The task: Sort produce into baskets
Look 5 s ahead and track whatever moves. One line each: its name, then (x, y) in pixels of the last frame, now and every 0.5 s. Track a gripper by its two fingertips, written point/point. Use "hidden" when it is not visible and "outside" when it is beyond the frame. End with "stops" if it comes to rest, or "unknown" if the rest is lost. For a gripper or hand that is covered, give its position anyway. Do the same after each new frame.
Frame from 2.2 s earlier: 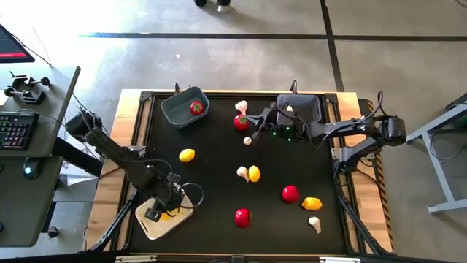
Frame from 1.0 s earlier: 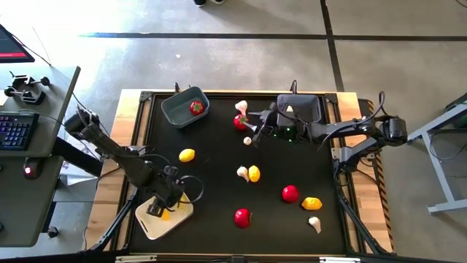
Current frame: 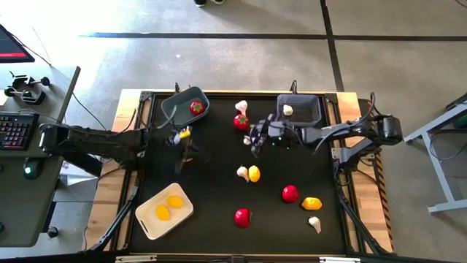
red tomato with green stem: (241, 122) (241, 122) (241, 122) (238, 121) (227, 122) (211, 120) (200, 117) (188, 114) (182, 114) stops
left gripper: (192, 159)/(198, 149) (204, 131)/(202, 129) (205, 131)/(203, 129) (204, 127)/(202, 126) (201, 123)/(199, 121) (194, 120)/(193, 118) (185, 122)/(186, 119) (176, 123)/(178, 121) stops
right gripper: (244, 137)/(250, 125) (237, 128)/(236, 114) (238, 129)/(240, 115) (236, 128)/(237, 115) (225, 128)/(226, 115) (210, 126)/(211, 114) (198, 123)/(199, 111) (186, 120)/(188, 108) (180, 121)/(180, 107) (181, 122)/(181, 107) (183, 124)/(183, 107)

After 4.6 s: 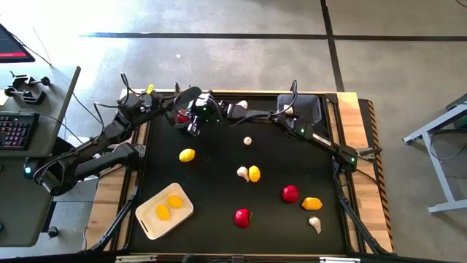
left gripper: (173, 124)/(175, 122) (173, 123)/(175, 121) (173, 125)/(179, 118) (185, 118)/(188, 111) (190, 117)/(192, 110) (193, 116)/(194, 111) stops
right gripper: (182, 123)/(182, 107) (184, 124)/(184, 107) (211, 121)/(212, 109) (246, 126)/(249, 122) (261, 140)/(263, 135) (270, 156)/(271, 149) (286, 186)/(281, 178) (307, 205)/(296, 197) (316, 208)/(302, 201) stops

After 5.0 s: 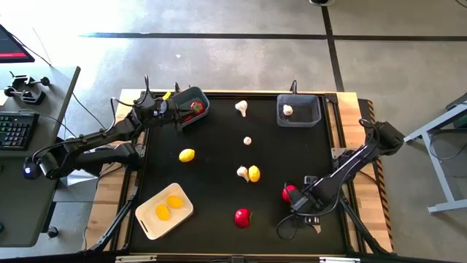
orange-yellow potato: hidden hidden (283, 159) (261, 135) (248, 124) (244, 124) (239, 127) (231, 130) (223, 133) (207, 150) (183, 177)
left gripper: (195, 115)/(196, 111) (199, 118)/(201, 112) (207, 122)/(208, 114) (219, 128)/(219, 119) (232, 131)/(232, 120) (238, 133)/(239, 119) (234, 134)/(236, 121) (227, 137)/(230, 124) (220, 139)/(224, 127) (203, 155)/(209, 146) (179, 179)/(187, 176)
right gripper: (316, 207)/(306, 199) (303, 186)/(295, 177) (285, 164)/(281, 153) (260, 139)/(262, 128) (246, 127)/(250, 116) (243, 127)/(247, 116) (243, 127)/(247, 116) (243, 126)/(247, 114) (244, 125)/(247, 112) (245, 124)/(248, 112) (247, 122)/(249, 114)

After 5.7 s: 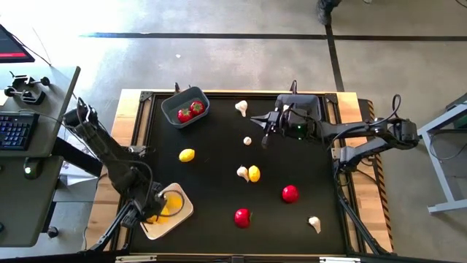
white garlic bulb: (242, 107) (242, 107) (242, 107) (242, 107) (242, 107) (242, 107) (246, 106) (258, 104) (270, 102) (281, 102) (289, 106)
left gripper: (146, 213)/(157, 217) (144, 211)/(158, 215) (142, 209)/(158, 213) (162, 187)/(178, 183) (189, 160)/(198, 151) (200, 140)/(202, 134) (203, 128)/(202, 125) stops
right gripper: (250, 120)/(251, 117) (250, 120)/(251, 117) (250, 120)/(251, 117) (247, 122)/(252, 115) (239, 120)/(241, 108) (238, 116)/(241, 104) (244, 112)/(247, 101) (256, 109)/(259, 98) (268, 107)/(271, 96) (278, 107)/(281, 97) (286, 111)/(289, 100)

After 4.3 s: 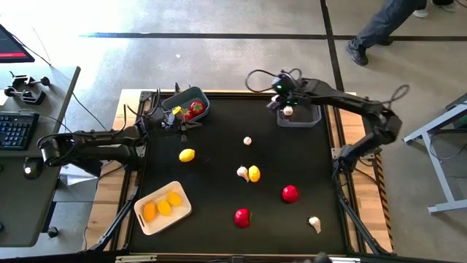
white garlic bulb: (277, 100) (285, 104) (294, 109) (299, 111) stops
white garlic bulb: (243, 173) (243, 173) (243, 173) (243, 173) (243, 173) (243, 173) (243, 173) (244, 171) (246, 159) (249, 144) (251, 132)
left gripper: (202, 126)/(201, 123) (202, 126)/(201, 123) (202, 127)/(201, 124) (206, 134)/(207, 131) (218, 151)/(221, 147) (229, 169)/(234, 162) (237, 176)/(244, 166) (239, 173)/(245, 164) (242, 161)/(246, 153) (245, 146)/(247, 140) (248, 134)/(248, 129)
right gripper: (275, 105)/(278, 95) (283, 110)/(286, 99) (290, 114)/(293, 103) (288, 121)/(290, 109) (276, 130)/(276, 118) (274, 134)/(274, 123) (274, 135)/(274, 124) (274, 136)/(274, 125) (267, 138)/(268, 126) (259, 140)/(261, 128) (253, 141)/(256, 130)

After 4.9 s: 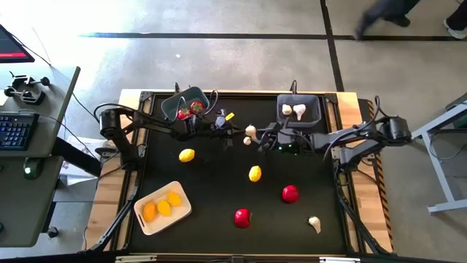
white garlic bulb: (251, 132) (252, 131) (252, 129) (269, 115) hidden hidden hidden (306, 118) stops
left gripper: (248, 134)/(248, 129) (248, 134)/(247, 127) (247, 134)/(247, 126) (247, 129)/(244, 120) (247, 130)/(244, 120) (246, 131)/(244, 121) (243, 132)/(242, 123) (242, 134)/(242, 124) stops
right gripper: (253, 142)/(256, 130) (254, 139)/(256, 131) (255, 136)/(257, 131) (275, 121)/(277, 116) (300, 119)/(302, 114) (304, 121)/(306, 115) (296, 126)/(298, 116) (293, 156)/(289, 146) (295, 185)/(286, 175) (296, 199)/(283, 188) (295, 200)/(284, 188)

